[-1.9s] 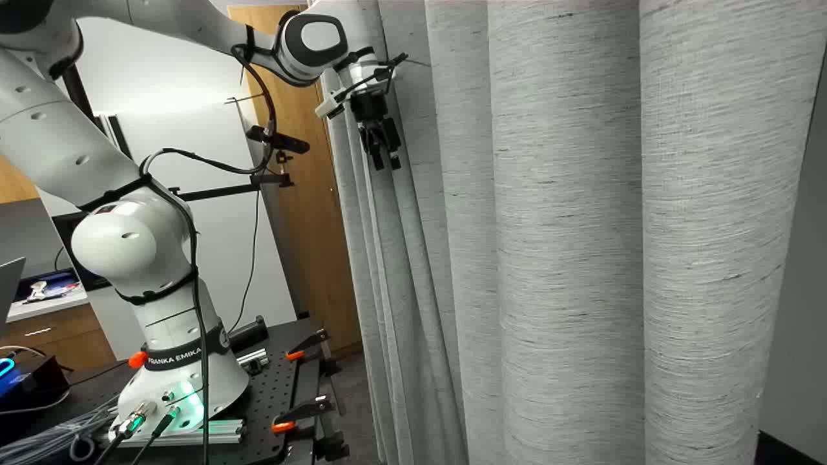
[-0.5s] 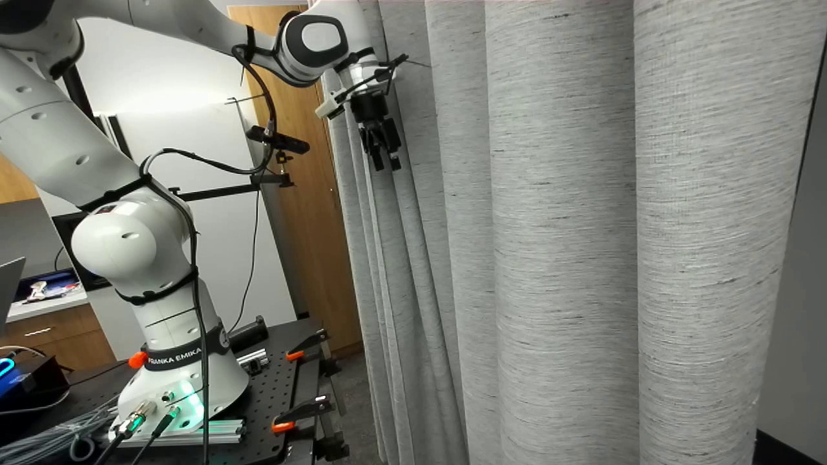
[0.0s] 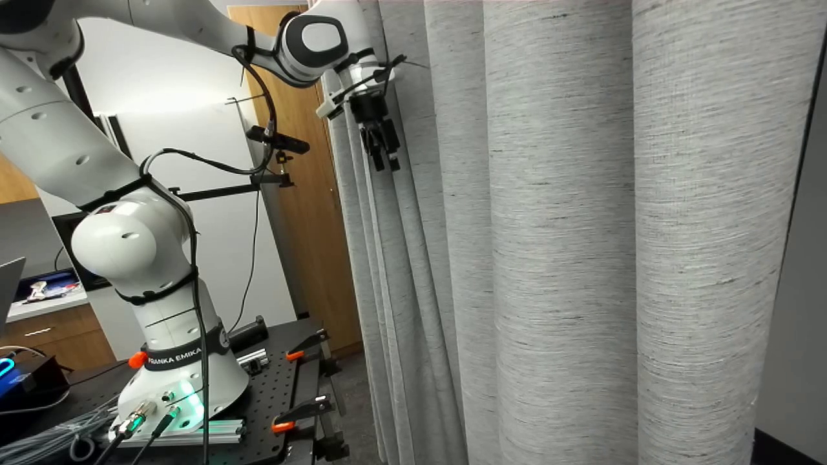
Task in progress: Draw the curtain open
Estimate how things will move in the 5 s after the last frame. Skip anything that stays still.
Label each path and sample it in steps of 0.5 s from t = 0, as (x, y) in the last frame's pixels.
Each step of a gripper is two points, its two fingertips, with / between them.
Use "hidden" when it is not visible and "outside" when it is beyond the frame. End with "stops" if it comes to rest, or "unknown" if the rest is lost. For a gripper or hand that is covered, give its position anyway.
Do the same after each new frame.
gripper: (396, 170)/(382, 170) (394, 171)/(381, 172) (394, 171)/(381, 172) (425, 152)/(410, 154) (457, 135)/(441, 139) (457, 135)/(441, 139) (451, 138)/(436, 142) (442, 133)/(432, 140) (436, 113)/(436, 125) (441, 89)/(455, 103) (513, 16)/(525, 51)

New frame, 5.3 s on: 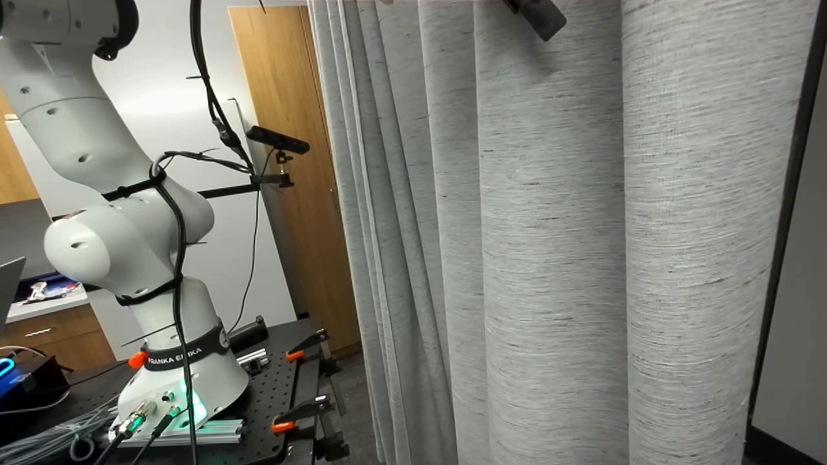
grey fabric curtain: (560, 222) (561, 222) (563, 222) (570, 222) (576, 222) (571, 222) (566, 222) (525, 224) (495, 224) (461, 226) (448, 226)
gripper: outside/(557, 28) outside/(557, 33) outside outside outside outside outside outside outside outside outside

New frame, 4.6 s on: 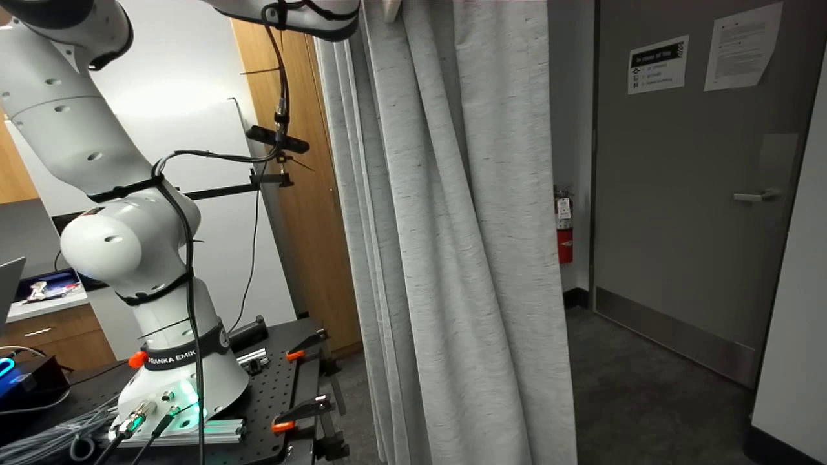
grey fabric curtain: (454, 226) (447, 226) (441, 226) (433, 227) (423, 230) (412, 234) (405, 235) (409, 235) (422, 232) (434, 229) (439, 229)
gripper: outside outside outside (447, 1)/(447, 1) (429, 10)/(429, 10) (413, 18)/(413, 19) (406, 22)/(405, 22) (413, 23)/(412, 23) (440, 18)/(439, 19) (463, 13)/(462, 13) (470, 11)/(469, 12)

